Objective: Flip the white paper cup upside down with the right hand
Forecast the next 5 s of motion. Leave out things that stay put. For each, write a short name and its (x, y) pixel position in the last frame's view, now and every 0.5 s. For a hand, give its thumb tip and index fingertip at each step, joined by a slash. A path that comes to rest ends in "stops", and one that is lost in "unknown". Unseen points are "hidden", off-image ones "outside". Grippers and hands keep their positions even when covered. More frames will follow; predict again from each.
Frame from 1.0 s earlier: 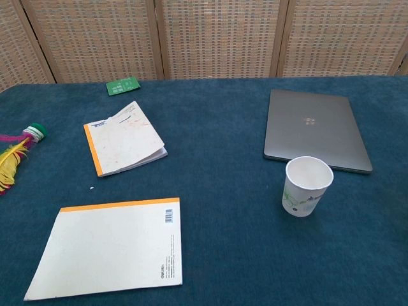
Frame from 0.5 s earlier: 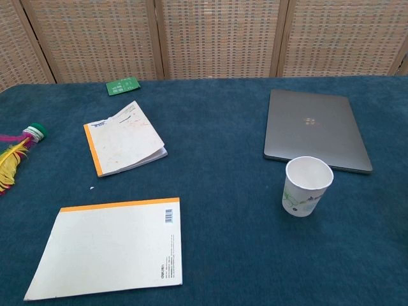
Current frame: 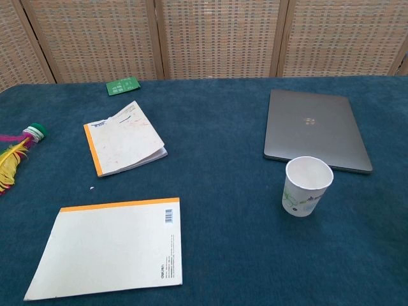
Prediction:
white paper cup: (305, 187) (305, 187) (305, 187) (305, 187) (303, 186) (271, 159) (265, 153) (278, 155) (294, 163) (300, 172) (301, 177)
right robot hand: outside (372, 191)/(334, 107) (323, 203)/(292, 138) (315, 202)/(292, 152) (309, 200)/(293, 163) (276, 169)/(269, 132) (268, 161)/(268, 127) (284, 165)/(283, 130) (300, 171)/(289, 130) (291, 179)/(275, 140) (282, 186)/(268, 151)

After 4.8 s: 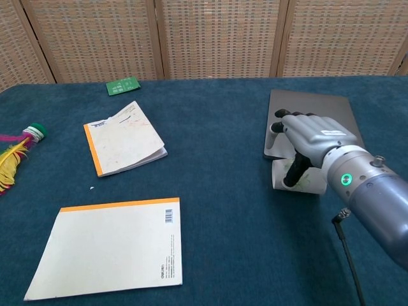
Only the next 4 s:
white paper cup: (301, 175) (302, 180) (302, 177) (293, 174) (271, 160) (268, 151) (271, 158) (278, 167) (285, 171)
right robot hand: (283, 182)/(268, 147) (279, 191)/(269, 157) (284, 189)/(275, 160) (277, 185)/(271, 158) (251, 163)/(257, 134) (250, 150)/(260, 124) (256, 155)/(266, 130) (270, 164)/(277, 134) (285, 169)/(288, 133)

